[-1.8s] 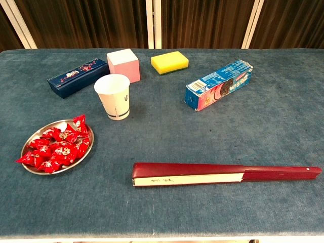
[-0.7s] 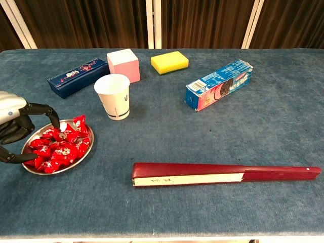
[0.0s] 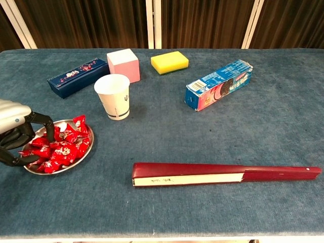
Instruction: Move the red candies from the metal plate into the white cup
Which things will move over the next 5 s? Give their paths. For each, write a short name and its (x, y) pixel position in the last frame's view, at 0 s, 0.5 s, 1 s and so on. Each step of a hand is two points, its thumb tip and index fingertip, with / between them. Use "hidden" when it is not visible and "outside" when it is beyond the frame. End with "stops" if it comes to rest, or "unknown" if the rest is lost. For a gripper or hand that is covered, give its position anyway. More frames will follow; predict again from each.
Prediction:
red wrapped candy: (43, 151) (49, 143) (70, 86) (95, 75) hidden hidden hidden hidden hidden hidden hidden
red wrapped candy: (52, 133) (54, 131) (54, 131) (54, 131) (54, 131) (54, 131) (55, 130) (54, 131) (52, 134) (63, 106) (88, 75)
left robot hand: (38, 157)/(52, 141) (44, 147)/(52, 137) (66, 88)/(73, 81) (91, 77)/(98, 71) (86, 79)/(95, 61) (46, 115)/(60, 89) (35, 142)/(49, 119) (43, 144)/(55, 125) (47, 141)/(54, 129) (60, 111)/(65, 100) (86, 81)/(90, 69)

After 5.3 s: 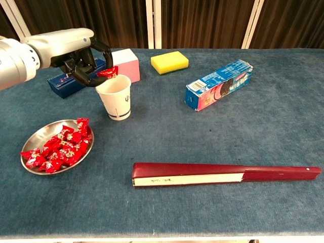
red wrapped candy: (67, 151) (67, 151) (67, 151) (68, 149) (65, 147) (58, 145) (78, 80) hidden hidden hidden hidden
red wrapped candy: (79, 150) (79, 150) (79, 150) (80, 150) (77, 151) (75, 154) stops
left robot hand: (105, 79)/(110, 67) (76, 80)/(87, 49) (45, 133)/(57, 111) (61, 153)/(71, 136) (65, 152)/(72, 141) (64, 145)/(65, 140) (84, 79)/(85, 76) (110, 74)/(112, 66) (94, 71)/(101, 54) (72, 111)/(81, 89) (72, 154)/(80, 134)

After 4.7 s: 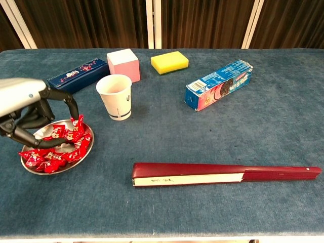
red wrapped candy: (74, 155) (74, 155) (74, 154) (71, 151) (80, 109) (91, 74) (109, 70) hidden hidden hidden hidden
red wrapped candy: (83, 142) (84, 141) (79, 139) (75, 139) (73, 140) (72, 140) stops
red wrapped candy: (77, 125) (77, 125) (76, 125) (76, 125) (76, 125) (75, 125) (75, 125) (75, 125) (75, 125) (74, 125) (69, 125)
red wrapped candy: (58, 133) (58, 133) hidden hidden hidden (50, 132) stops
left robot hand: (66, 140)/(76, 119) (75, 163)/(84, 144) (75, 161)/(79, 147) (74, 157)/(74, 147) (84, 110)/(83, 102) (97, 72)/(95, 66) (115, 69)/(113, 63) (104, 68)/(107, 52) (69, 111)/(74, 96) (76, 144)/(79, 128) (74, 145)/(76, 131)

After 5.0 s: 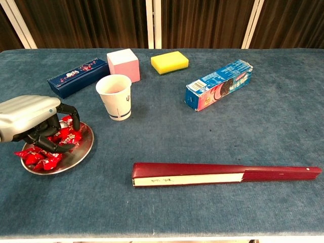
red wrapped candy: (71, 138) (64, 140) (62, 130) (82, 84) (108, 61) (117, 82) (118, 93) stops
red wrapped candy: (50, 132) hidden (44, 132) (44, 131) (44, 131) (44, 131) (44, 131) (44, 131) (44, 131) (43, 131) (41, 129)
left robot hand: (74, 145)/(76, 130) (70, 146)/(69, 136) (69, 132)/(66, 126) (91, 81)/(88, 76) (117, 58)/(113, 54) (118, 67)/(118, 60) (83, 78)/(87, 69) (63, 113)/(70, 104) (67, 125)/(74, 114) (68, 132)/(75, 122) (65, 133)/(71, 125)

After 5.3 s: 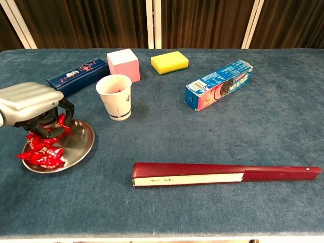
red wrapped candy: (63, 125) (80, 83) (117, 62) (118, 90) (121, 91) stops
red wrapped candy: (38, 127) (37, 125) (37, 125) (37, 125) (37, 125) (37, 125) (37, 125) (37, 125) (38, 125) (52, 107) (83, 66)
left robot hand: (64, 129)/(67, 125) (85, 87)/(85, 82) (121, 62)/(121, 56) (112, 73)/(117, 63) (72, 71)/(81, 54) (29, 108)/(41, 95) (35, 128)/(49, 113) (33, 132)/(47, 117) (33, 131)/(42, 120) (46, 113)/(52, 102) (78, 72)/(83, 58)

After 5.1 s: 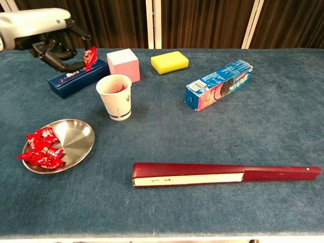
red wrapped candy: (90, 58) (118, 82) (120, 89) stops
red wrapped candy: (29, 156) (29, 156) (29, 156) (29, 156) (29, 156) (31, 157) (33, 158) (40, 151) (55, 108) (95, 74) (112, 73)
left robot hand: (85, 64)/(89, 49) (108, 76)/(112, 68) (80, 67)/(88, 51) (32, 104)/(44, 85) (23, 152)/(38, 133) (28, 162)/(41, 146) (34, 164)/(44, 151) (39, 156)/(47, 146) (53, 112)/(60, 103) (95, 78)/(100, 70) (113, 76)/(116, 69)

